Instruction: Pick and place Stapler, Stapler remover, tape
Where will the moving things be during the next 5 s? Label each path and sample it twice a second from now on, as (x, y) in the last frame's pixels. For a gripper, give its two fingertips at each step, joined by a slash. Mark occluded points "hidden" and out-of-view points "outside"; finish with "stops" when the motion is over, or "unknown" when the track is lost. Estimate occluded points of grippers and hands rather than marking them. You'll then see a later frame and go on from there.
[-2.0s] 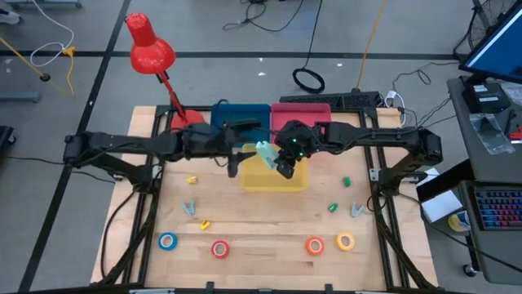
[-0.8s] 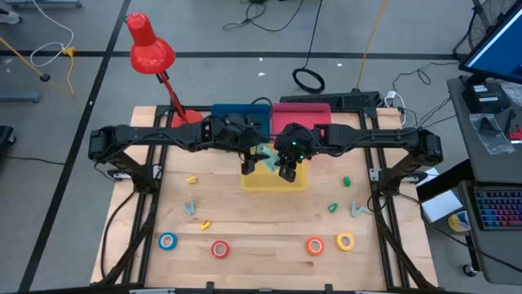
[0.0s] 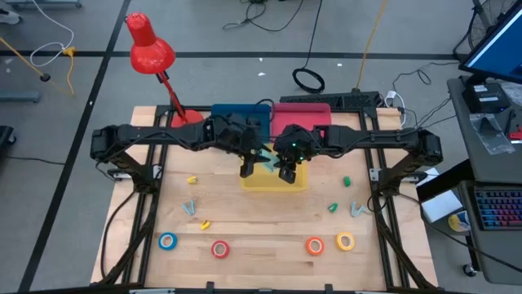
mint green stapler: (268, 159) (267, 158) (254, 154) (239, 114) (239, 108) (240, 109) (241, 110) (238, 114) (228, 121) stops
robot's left gripper: (270, 151)/(270, 158) (269, 150)/(269, 156) (253, 144)/(254, 151) (237, 106)/(240, 112) (239, 100)/(241, 106) (240, 101)/(242, 107) (242, 105)/(245, 111) (240, 108)/(243, 114) (236, 106)/(240, 116) (222, 114)/(227, 124) (213, 150)/(218, 161)

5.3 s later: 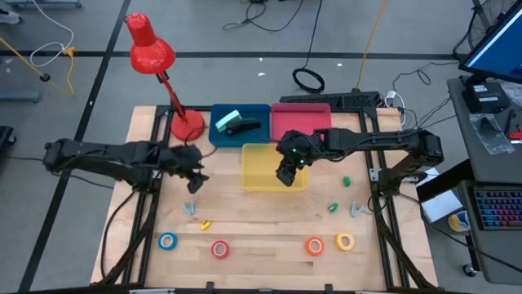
robot's left gripper: (205, 168)/(210, 178) (200, 186)/(205, 197) (185, 176)/(192, 187) (189, 167)/(195, 179) (193, 169)/(198, 180) (190, 170)/(195, 181) (187, 170)/(192, 180) (187, 174)/(191, 185) (185, 174)/(189, 185) (184, 176)/(188, 187) (191, 175)/(195, 186)
robot's right gripper: (276, 171)/(281, 163) (277, 176)/(281, 168) (277, 181)/(281, 172) (278, 181)/(281, 172) (283, 176)/(286, 166) (306, 174)/(307, 165) (318, 170)/(319, 162) (319, 166)/(320, 159) stops

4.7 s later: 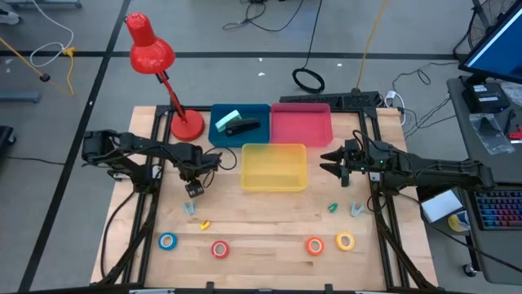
yellow staple remover: hidden hidden hidden (242, 123) (245, 133) (247, 139) stops
robot's left gripper: (189, 176)/(193, 187) (192, 177)/(195, 183) (199, 175)/(200, 177) (242, 122)/(243, 125) (243, 132)/(245, 135) (242, 132)/(245, 139) (236, 120)/(243, 130) (228, 134)/(234, 143) (213, 142)/(215, 150) (194, 146)/(194, 155) (195, 153)/(194, 163)
robot's right gripper: (319, 164)/(321, 157) (319, 164)/(321, 157) (319, 164)/(321, 157) (319, 164)/(321, 157) (319, 164)/(321, 157) (319, 164)/(321, 157) (319, 164)/(321, 158) (320, 155)/(320, 150) (317, 144)/(318, 137) (320, 158)/(325, 153) (338, 169)/(345, 165)

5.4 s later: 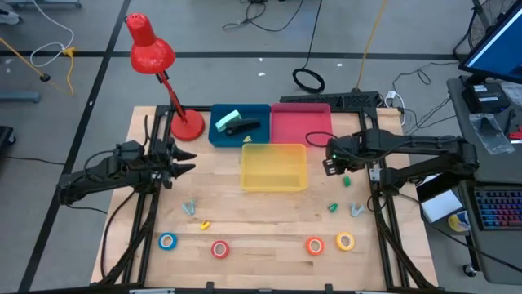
green staple remover: (347, 181) (347, 181) (347, 181) (347, 181) (346, 181) (331, 170) (304, 144) (284, 128) (261, 129) (248, 142) (245, 154)
robot's left gripper: (197, 156)/(197, 165) (197, 157)/(197, 165) (197, 157)/(197, 165) (197, 157)/(197, 165) (197, 157)/(197, 164) (190, 146)/(188, 153) (191, 138)/(190, 144) (208, 140)/(208, 145) (220, 142)/(219, 147) (228, 138)/(227, 144) (242, 146)/(243, 156)
robot's right gripper: (340, 170)/(349, 168) (347, 180)/(361, 179) (345, 182)/(358, 183) (343, 180)/(355, 183) (343, 180)/(350, 182) (330, 175)/(333, 176) (298, 138)/(299, 139) (283, 127)/(284, 126) (250, 128)/(251, 126) (239, 146)/(240, 144) (245, 159)/(245, 157)

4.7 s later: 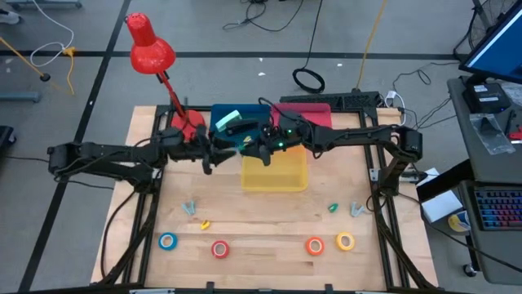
green staple remover: (241, 148) (248, 159) (250, 168) (250, 168) (250, 167) (250, 167) (251, 162) (251, 143) (254, 133) stops
robot's left gripper: (238, 143)/(237, 152) (244, 151)/(244, 161) (249, 160)/(249, 168) (250, 164)/(249, 171) (250, 165)/(249, 169) (249, 167)/(249, 169) (247, 162)/(247, 164) (243, 132)/(244, 134) (255, 128)/(257, 131) stops
robot's right gripper: (240, 152)/(241, 150) (247, 162)/(247, 160) (248, 172)/(248, 170) (248, 173)/(248, 171) (248, 172)/(248, 170) (247, 173)/(247, 170) (253, 175)/(254, 169) (261, 163)/(262, 157) (269, 146)/(271, 140) (277, 148)/(279, 141) (283, 160)/(285, 155)

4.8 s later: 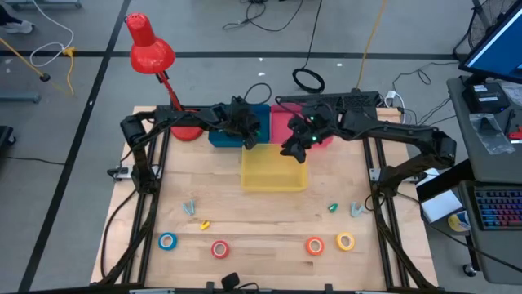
robot's left gripper: (256, 131)/(257, 134) (252, 127)/(257, 135) (248, 109)/(255, 121) (246, 128)/(251, 139) (235, 136)/(239, 147) (214, 142)/(218, 152) (209, 145)/(213, 156) stops
robot's right gripper: (280, 153)/(282, 147) (288, 170)/(291, 164) (323, 185)/(329, 181) (327, 199)/(332, 193) (331, 209)/(336, 202) (332, 212)/(341, 211) (330, 208)/(340, 210) (326, 206)/(335, 210) (324, 201)/(331, 205) (325, 202)/(329, 204) (325, 196)/(327, 195)

